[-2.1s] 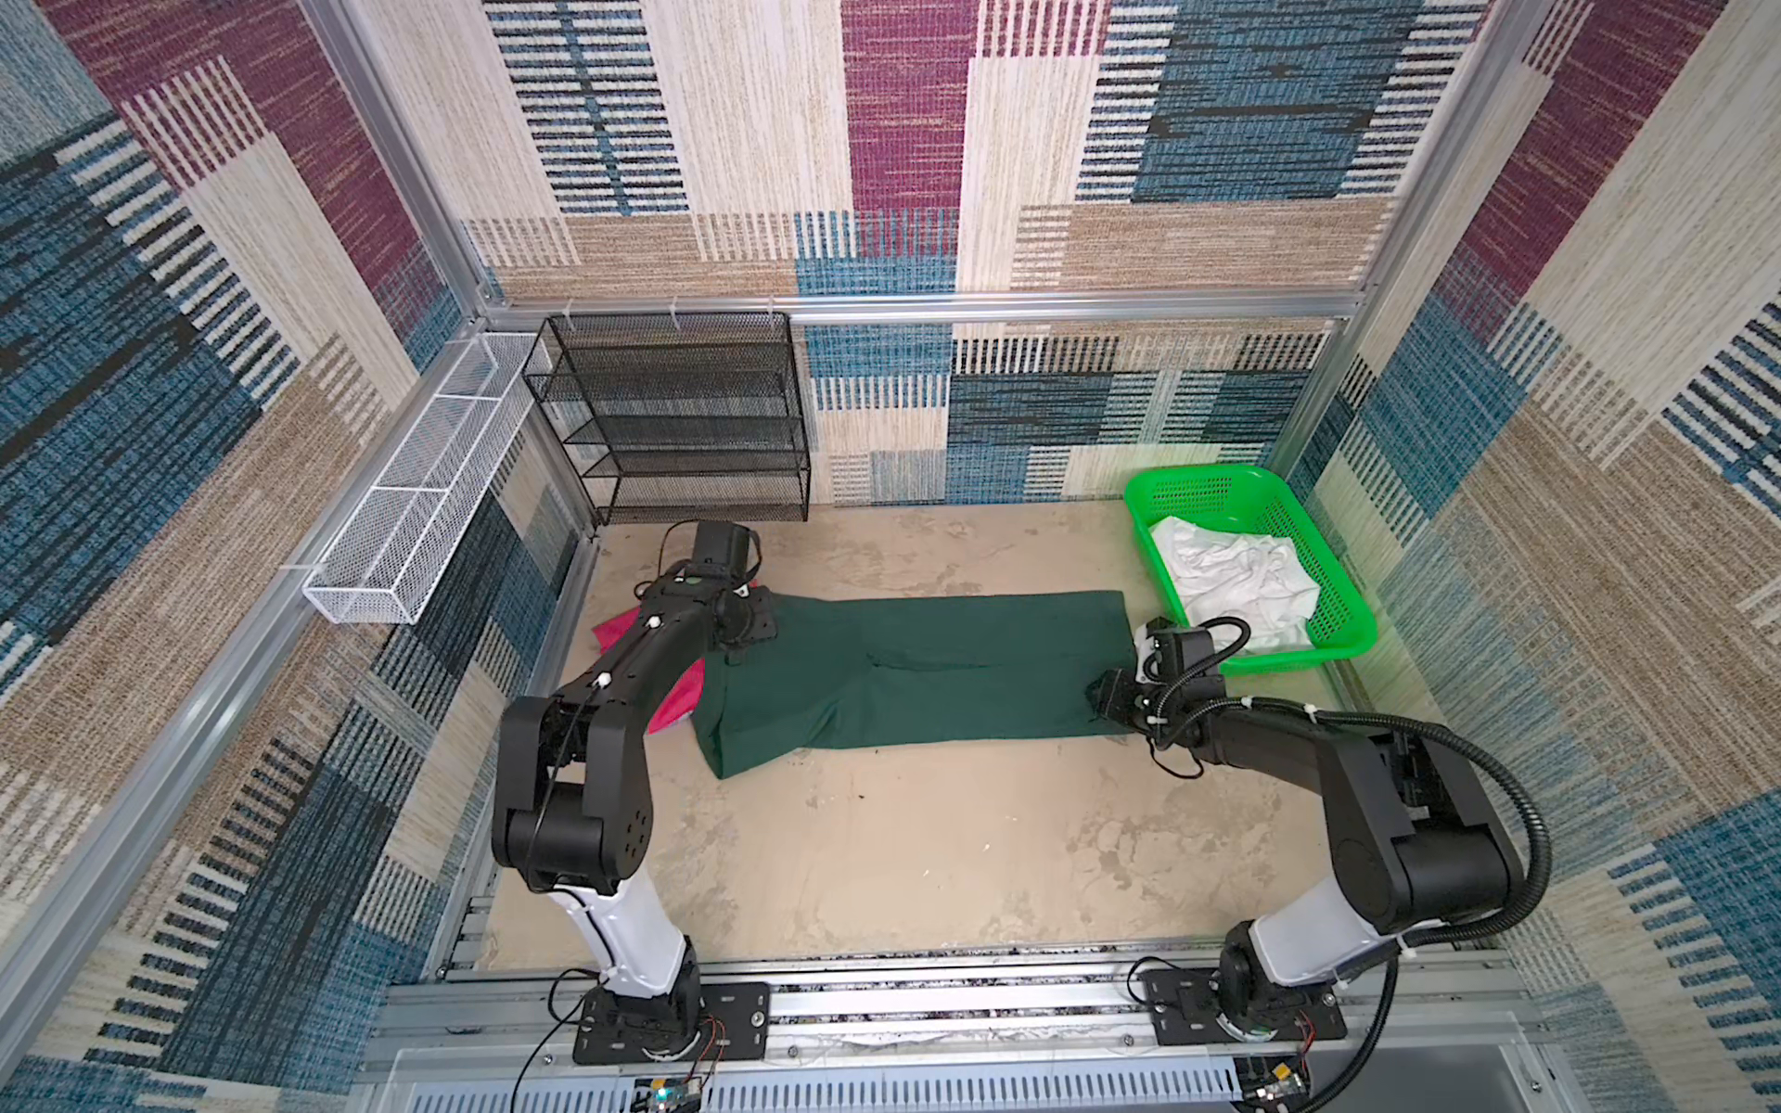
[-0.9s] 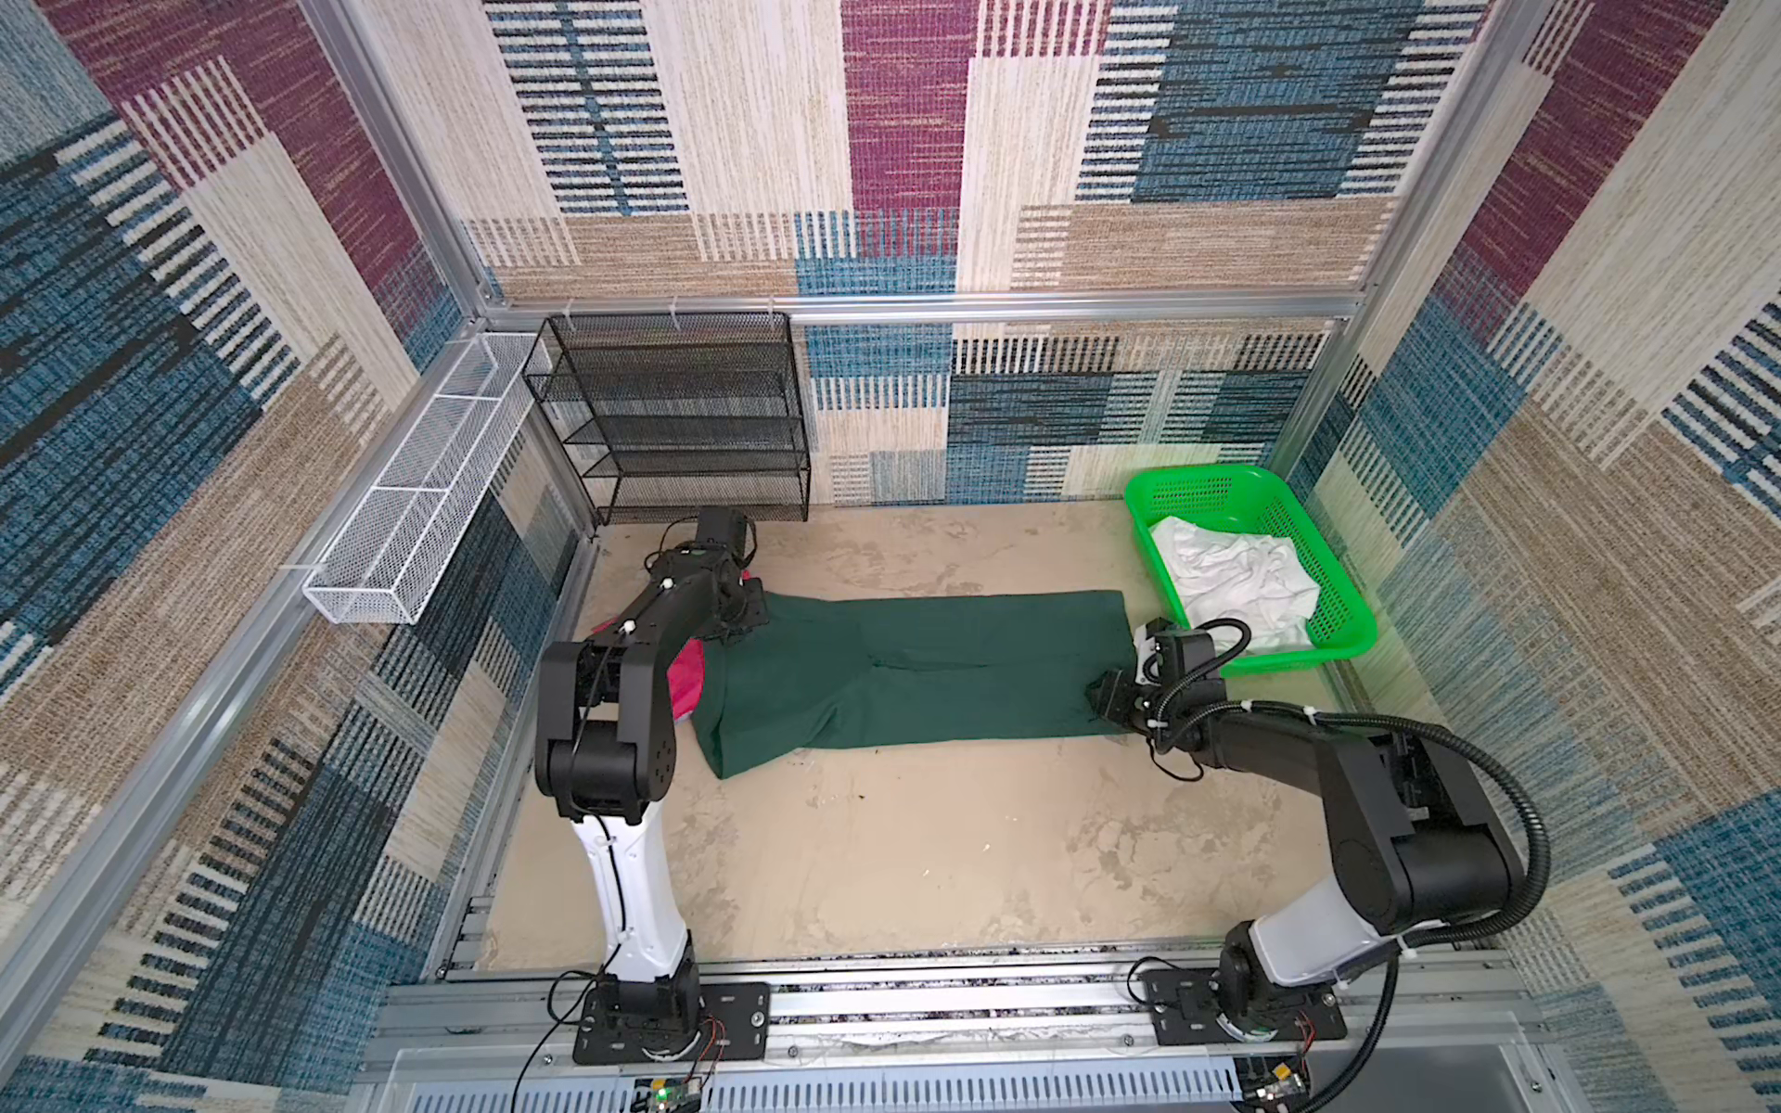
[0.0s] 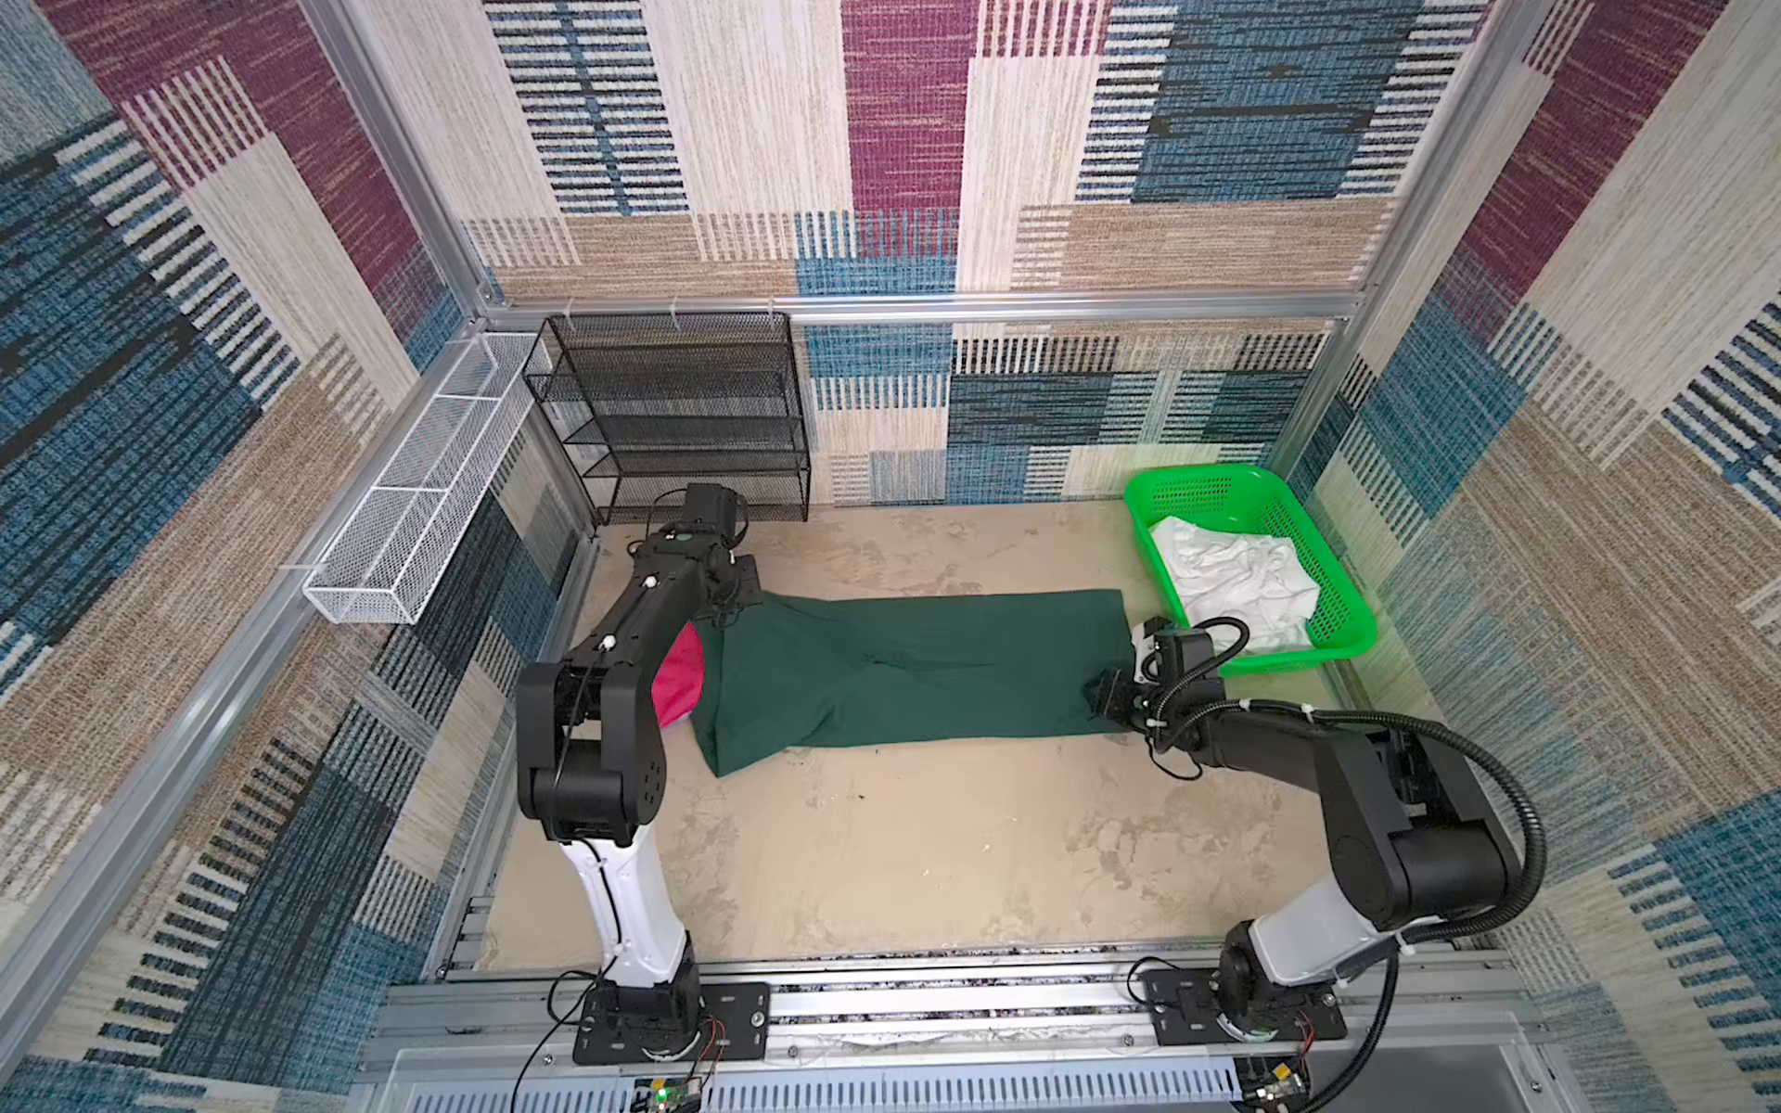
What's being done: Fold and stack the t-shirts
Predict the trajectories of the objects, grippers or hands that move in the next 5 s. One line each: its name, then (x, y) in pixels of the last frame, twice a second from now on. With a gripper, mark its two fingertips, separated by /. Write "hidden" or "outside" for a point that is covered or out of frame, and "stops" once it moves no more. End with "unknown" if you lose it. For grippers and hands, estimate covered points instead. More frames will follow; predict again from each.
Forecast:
left gripper: (721, 615)/(738, 609) (722, 613)/(739, 609) (703, 695)/(726, 693) (699, 754)/(716, 751) (691, 765)/(707, 762) (701, 735)/(722, 732) (785, 681)/(810, 676) (846, 661)/(870, 657) (857, 661)/(879, 658) (862, 658)/(884, 656) (848, 673)/(870, 671)
right gripper: (1088, 701)/(1085, 687) (1088, 703)/(1085, 689) (1088, 704)/(1085, 690) (1088, 707)/(1085, 693) (1102, 732)/(1099, 718) (1104, 713)/(1101, 697) (1075, 678)/(1073, 663) (1056, 672)/(1053, 658) stops

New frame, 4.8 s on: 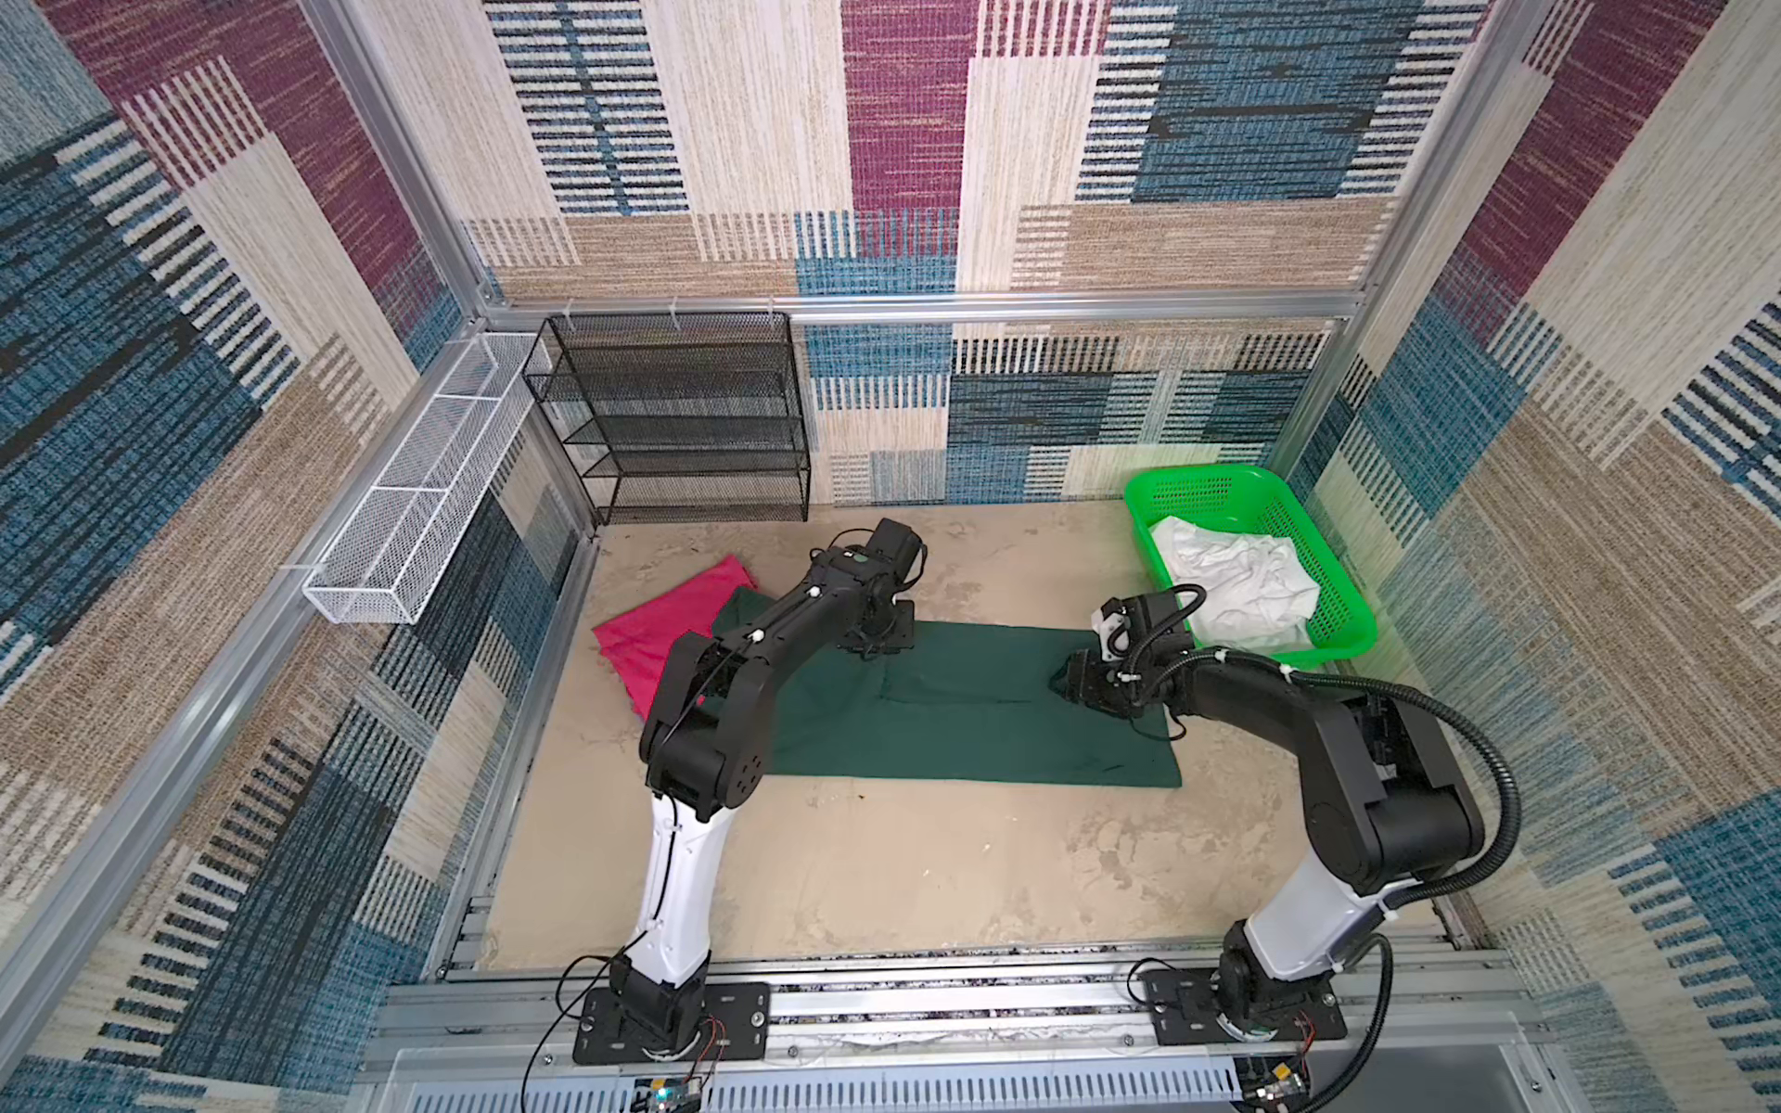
dark green t-shirt: (927, 698) (927, 698) (940, 710) (973, 721) (948, 710) stops
left gripper: (868, 657)/(890, 654) (818, 698)/(840, 696) (842, 696)/(861, 693) (901, 624)/(920, 619) (902, 589)/(921, 582) (885, 584)/(907, 576) (882, 713)/(904, 702) (882, 874)/(902, 860) (895, 889)/(914, 876) (885, 901)/(900, 892) (882, 904)/(896, 896)
right gripper: (1055, 687)/(1052, 673) (1049, 673)/(1046, 659) (1061, 717)/(1058, 703) (1026, 783)/(1023, 769) (974, 805)/(971, 793) (971, 754)/(968, 737) (1029, 797)/(1026, 780) (1058, 863)/(1055, 846) stops

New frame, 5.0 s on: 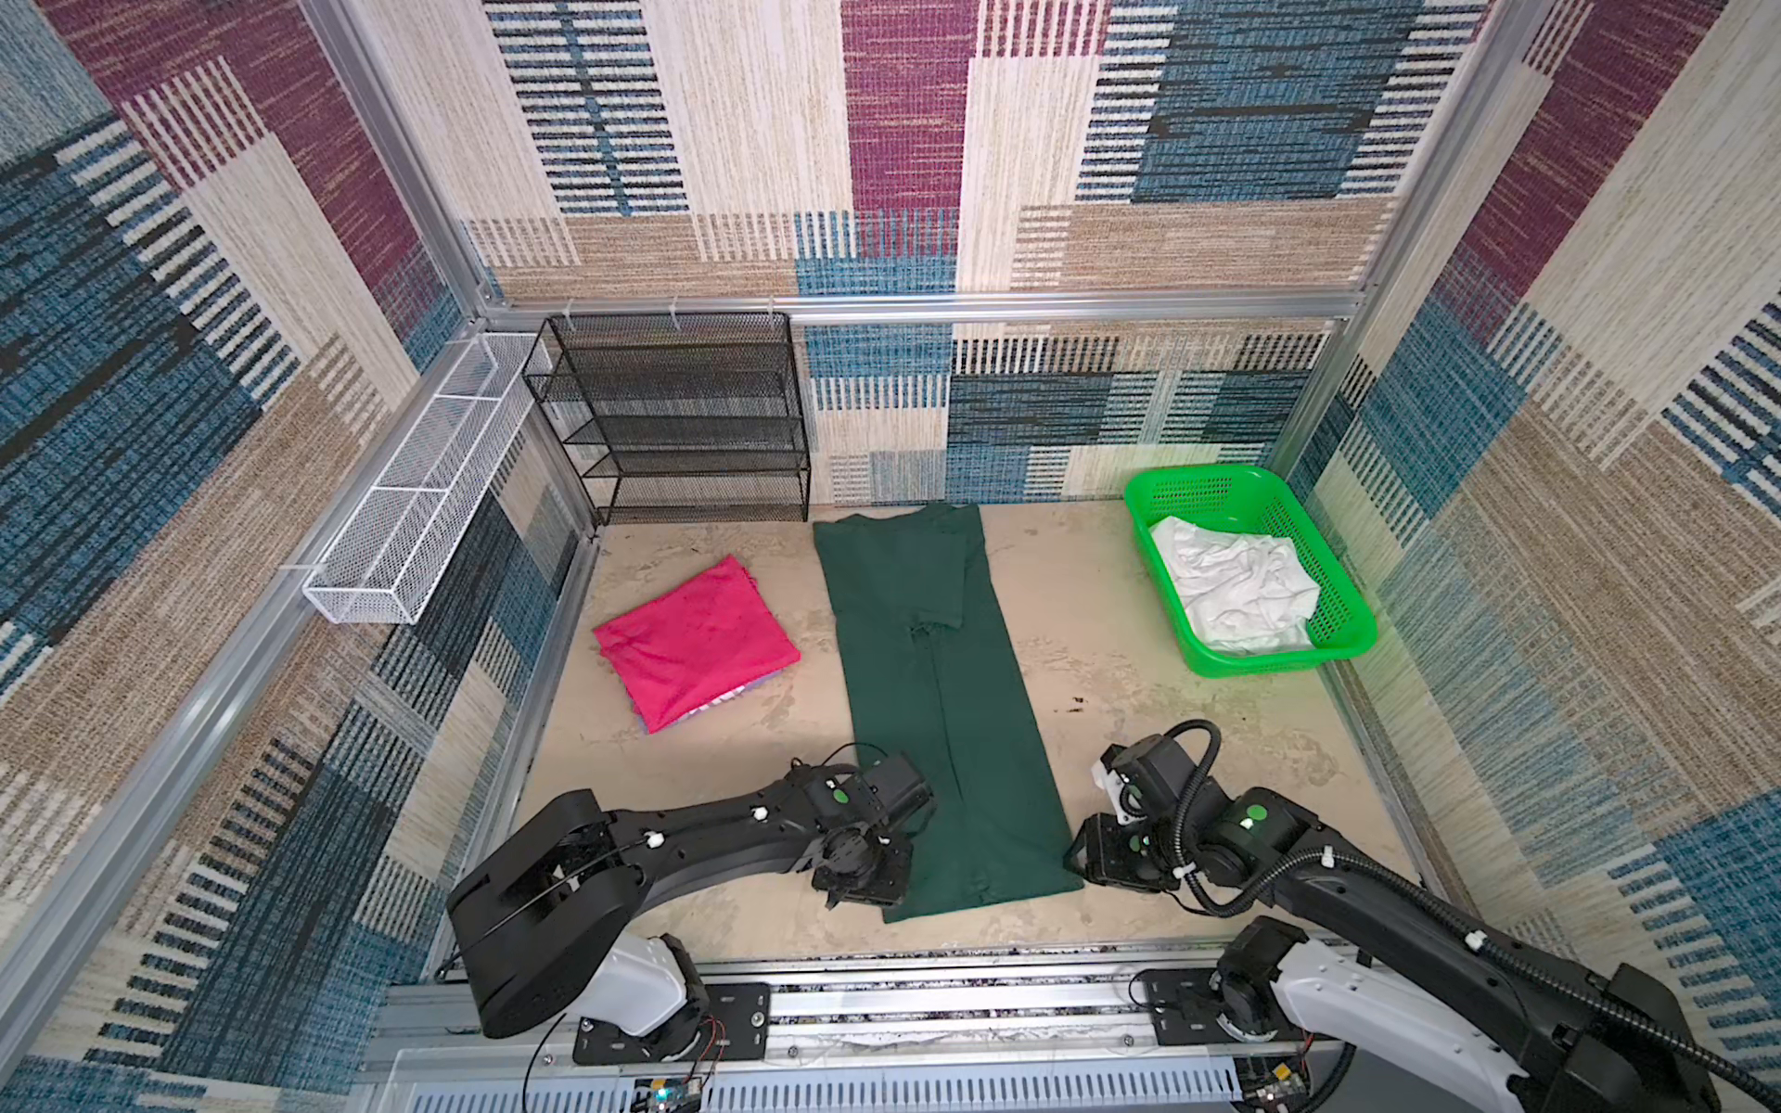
dark green t-shirt: (943, 712) (943, 712) (943, 712) (943, 712) (941, 712) (941, 712) (934, 720) (930, 713) (926, 692) (922, 660) (918, 648)
left gripper: (882, 904)/(896, 896) (884, 914)/(898, 904) (889, 912)/(903, 904) (886, 920)/(897, 912) (889, 919)/(900, 910) (883, 921)/(894, 913) (872, 929)/(883, 921) (867, 916)/(878, 906) (863, 872)/(873, 861) (849, 778)/(855, 767) (849, 707)/(857, 696)
right gripper: (1069, 868)/(1066, 854) (1073, 873)/(1070, 859) (1076, 879)/(1074, 865) (1072, 877)/(1070, 864) (1065, 879)/(1063, 868) (1063, 879)/(1060, 868) (1058, 878)/(1053, 867) (1048, 852)/(1042, 841) (1036, 801)/(1030, 789) (1024, 727)/(1018, 716) (1011, 665)/(1008, 653)

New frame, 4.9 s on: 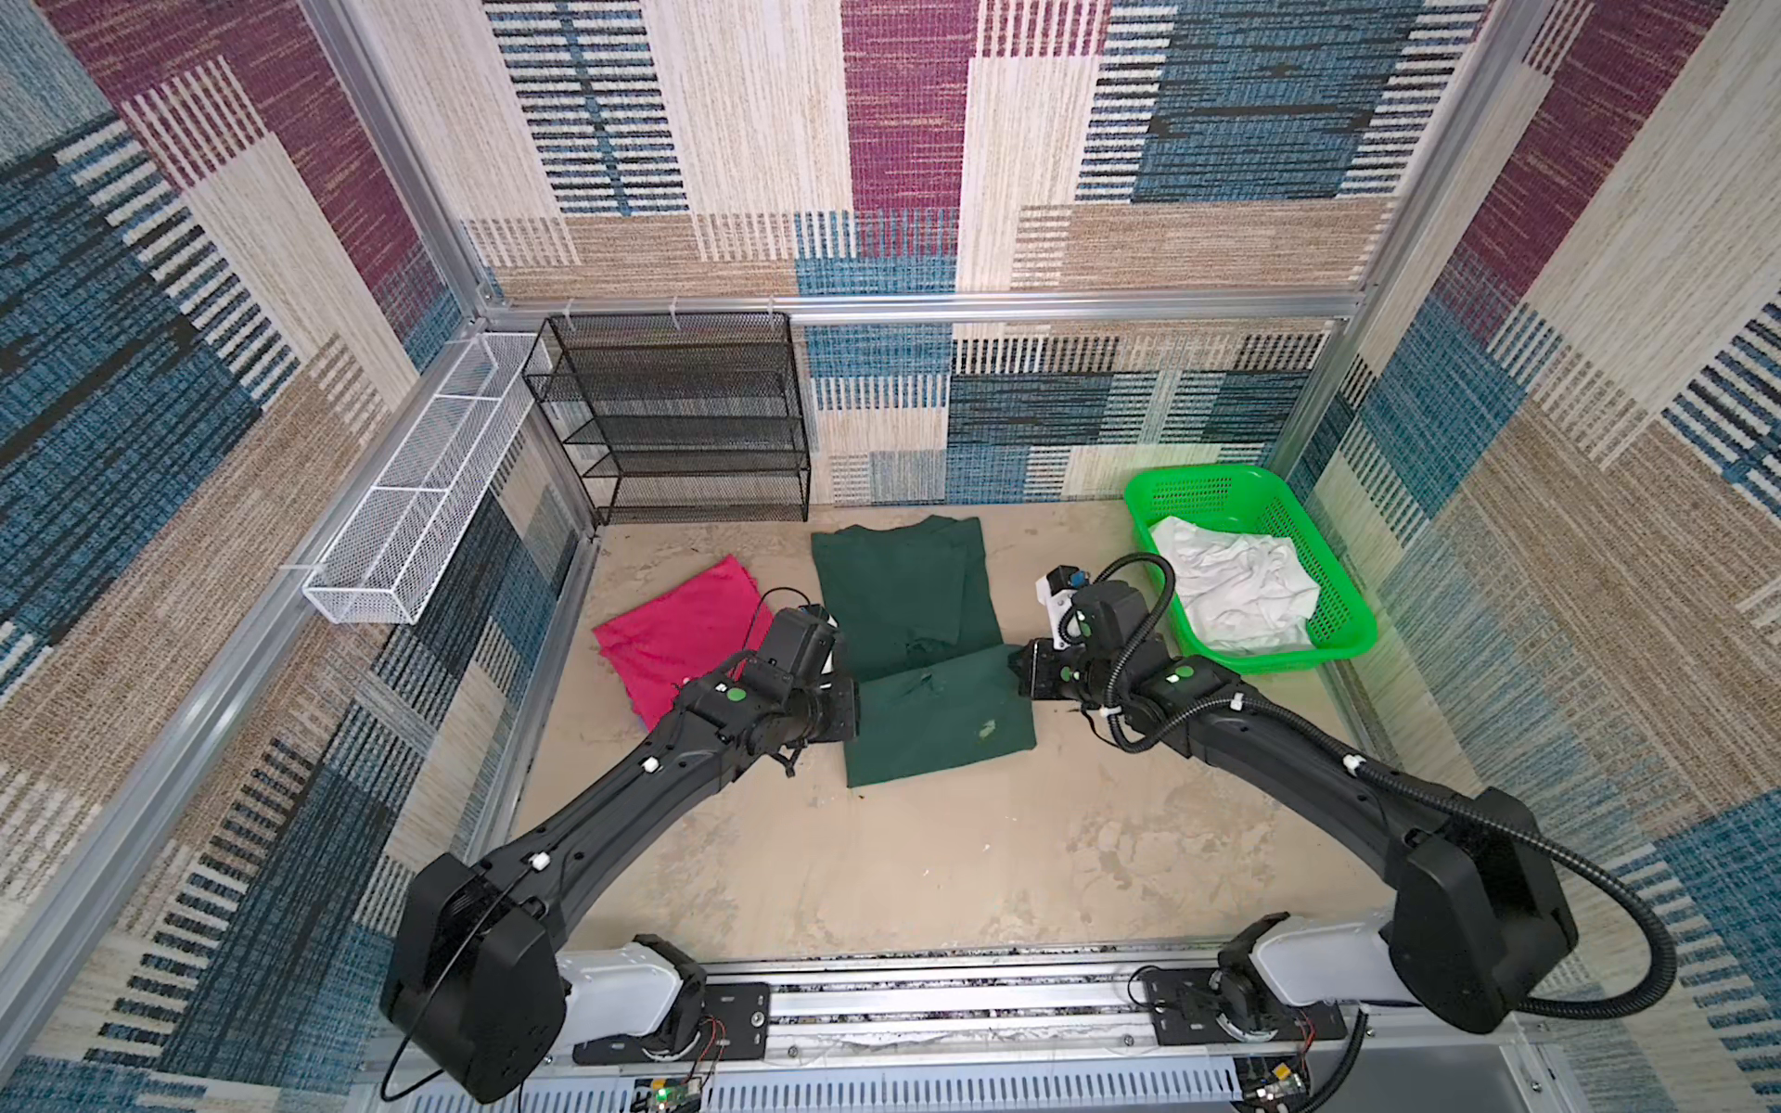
left gripper: (849, 715)/(857, 704) (848, 679)/(857, 671) (845, 677)/(854, 669) (841, 663)/(849, 655) (869, 699)/(880, 685) (879, 667)/(890, 656) (870, 645)/(881, 634) (860, 658)/(871, 646) (853, 664)/(864, 653) (879, 657)/(890, 646) (930, 640)/(941, 627)
right gripper: (1013, 668)/(1010, 657) (1002, 654)/(999, 642) (988, 650)/(983, 639) (988, 641)/(985, 629) (985, 692)/(983, 681) (985, 722)/(982, 710) (986, 710)/(983, 699) (973, 670)/(970, 659) (981, 648)/(978, 638) (995, 649)/(990, 640) (997, 653)/(995, 642)

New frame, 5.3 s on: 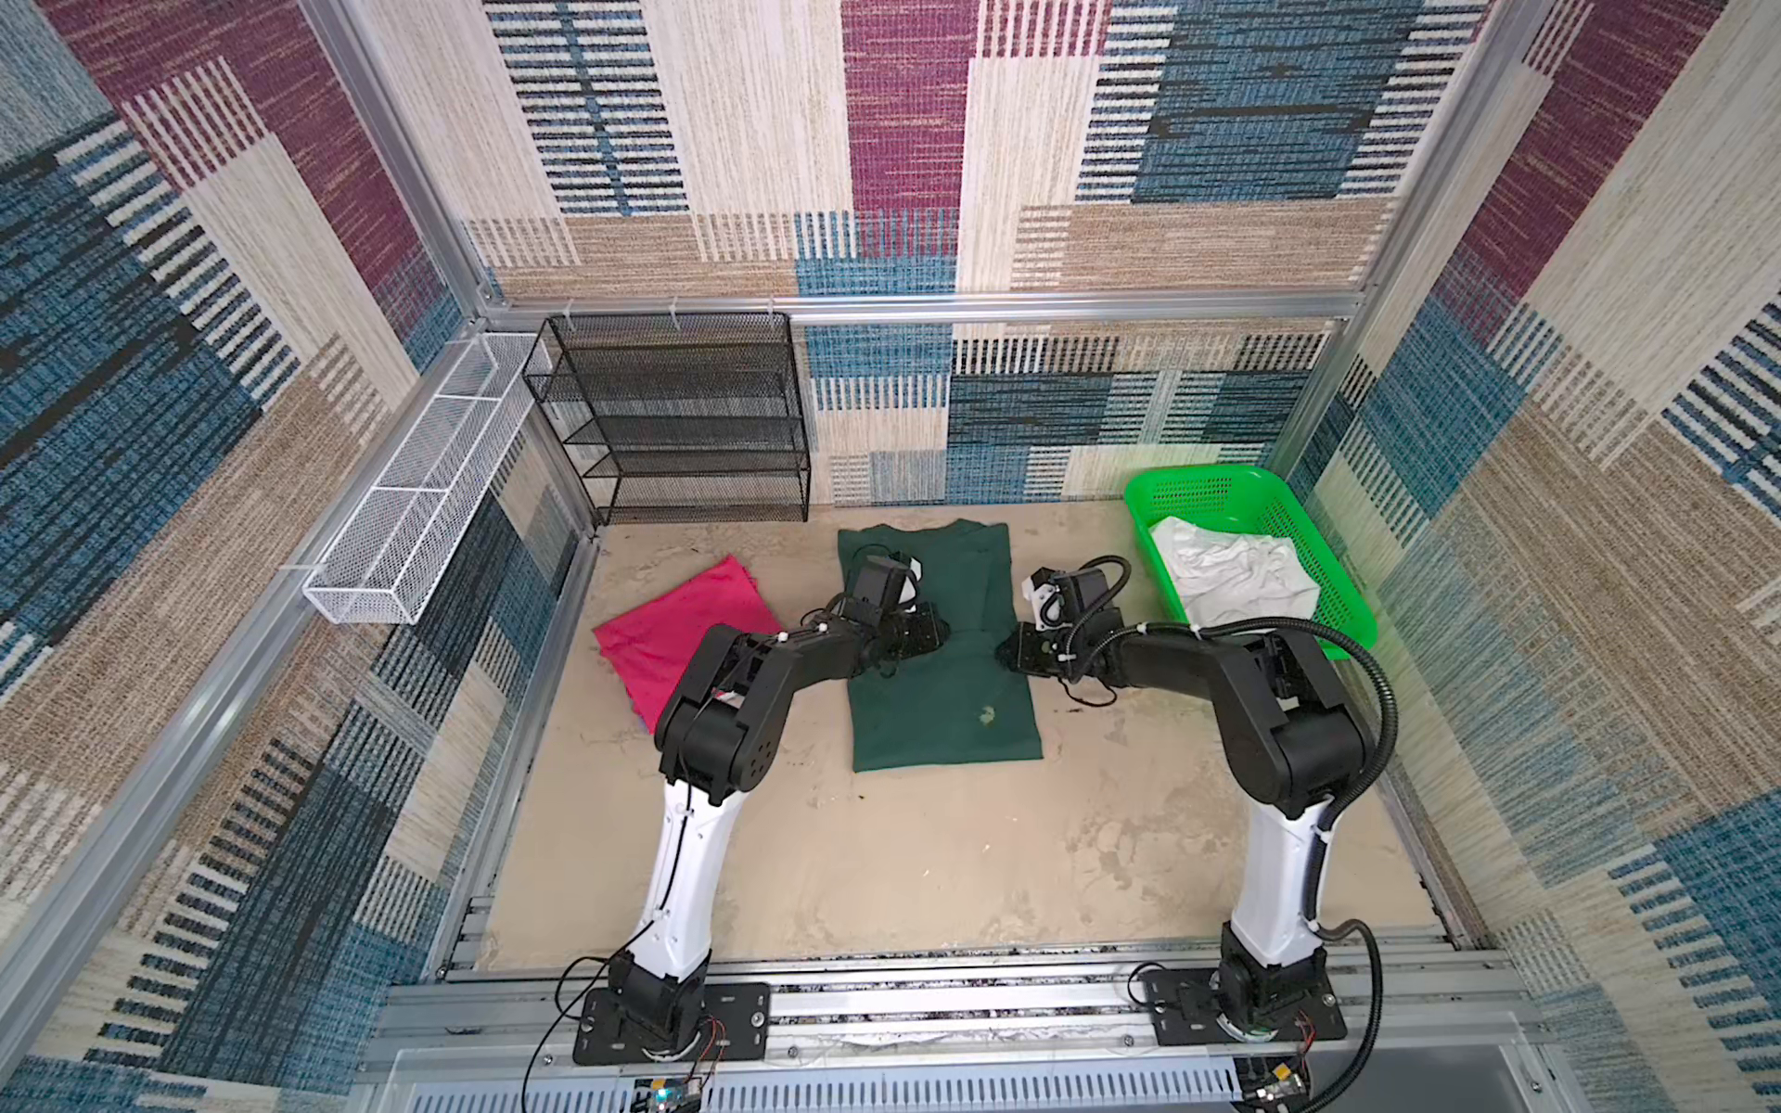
left gripper: (938, 640)/(949, 629) (939, 686)/(951, 674) (949, 730)/(960, 718) (923, 763)/(934, 752) (880, 760)/(891, 749) (873, 771)/(884, 760) (869, 781)/(880, 770) (863, 783)/(872, 771) (858, 792)/(867, 778) (864, 795)/(874, 781) (871, 788)/(882, 777)
right gripper: (999, 657)/(996, 646) (987, 691)/(982, 680) (981, 730)/(977, 719) (988, 742)/(985, 731) (996, 746)/(993, 734) (976, 754)/(973, 743) (968, 763)/(966, 752) (999, 765)/(996, 754) (1028, 764)/(1025, 751) stops

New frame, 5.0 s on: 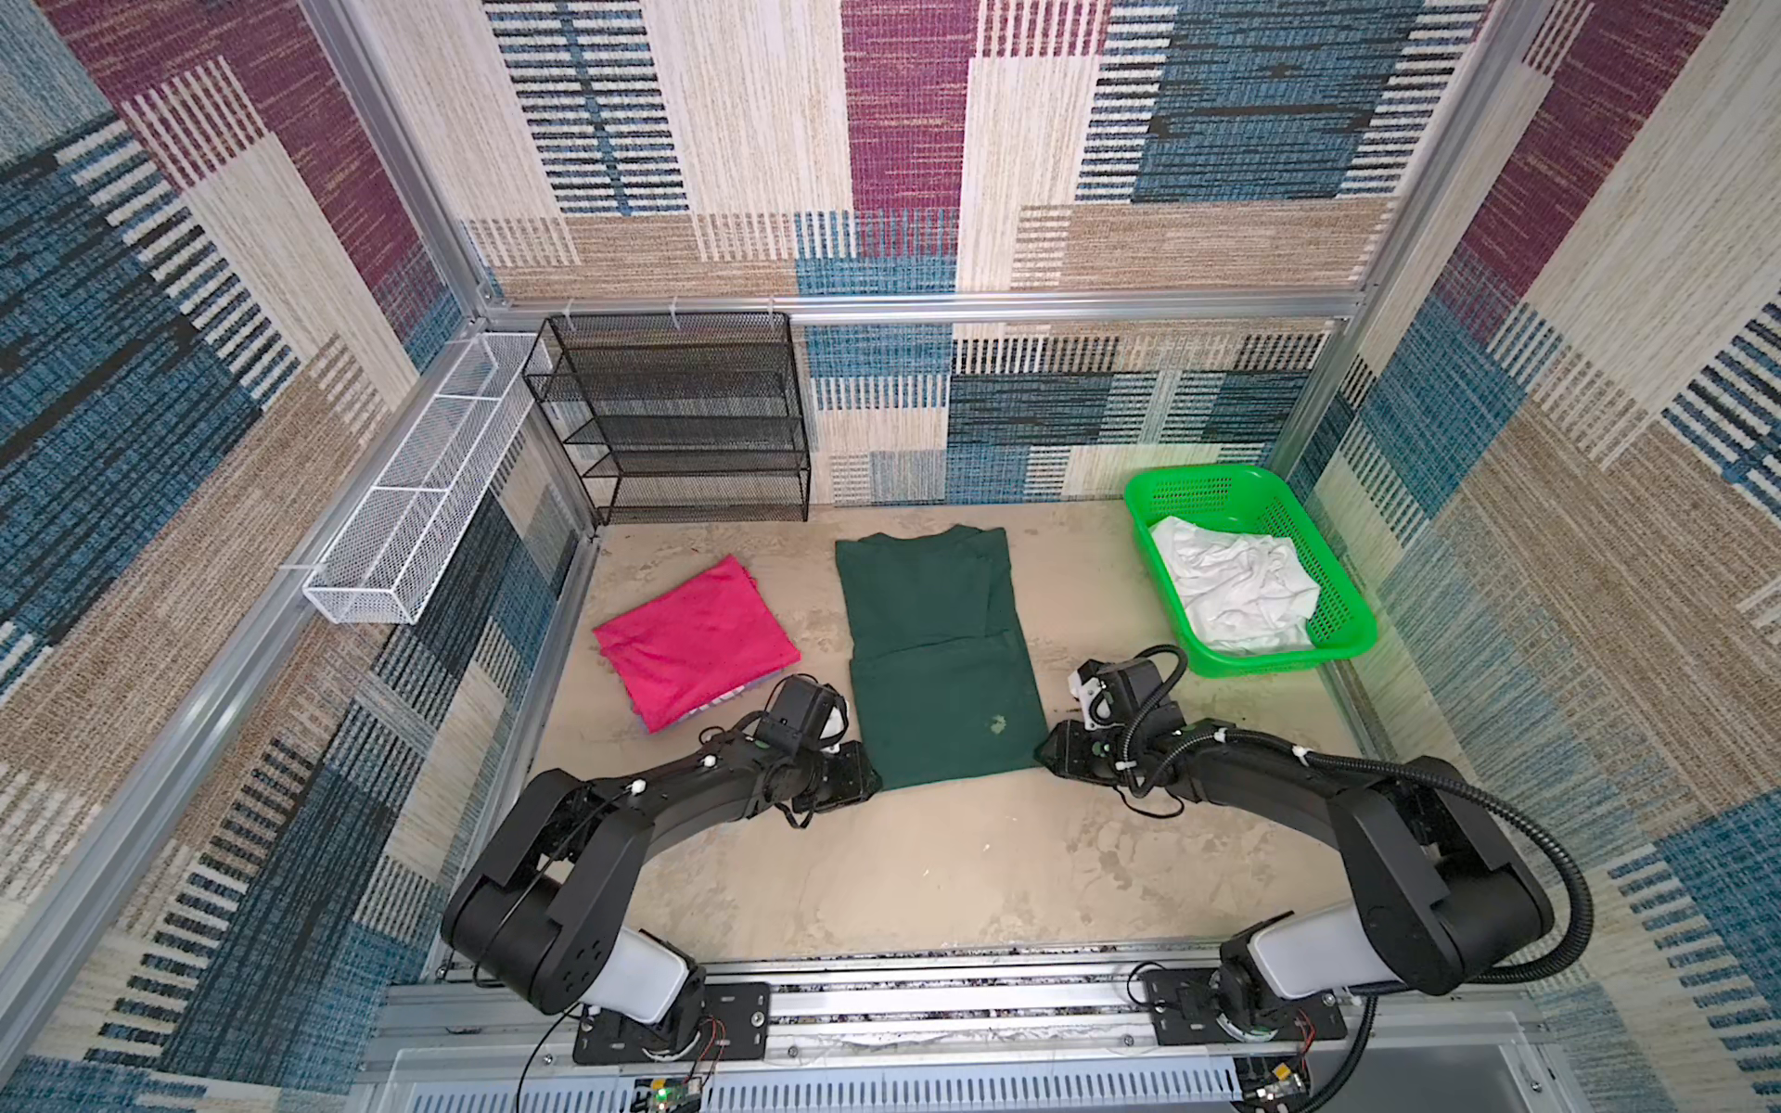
dark green t-shirt: (938, 657) (940, 663) (937, 691) (933, 724) (935, 739) (938, 723) stops
left gripper: (871, 787)/(882, 776) (867, 794)/(876, 785) (864, 820)/(872, 810) (850, 806)/(858, 795) (837, 772)/(845, 761) (829, 709)/(838, 698) (829, 703)/(838, 692) (830, 698)/(838, 687) (832, 696)/(840, 685) (835, 687)/(843, 675) (840, 677)/(847, 660)
right gripper: (1038, 760)/(1035, 746) (1044, 770)/(1041, 758) (1048, 788)/(1045, 779) (1053, 757)/(1048, 747) (1034, 705)/(1031, 696) (1012, 635)/(1009, 626) (995, 636)/(990, 628) (979, 638)/(973, 630) (971, 638)/(965, 629) (982, 630)/(977, 621) (988, 616)/(983, 603)

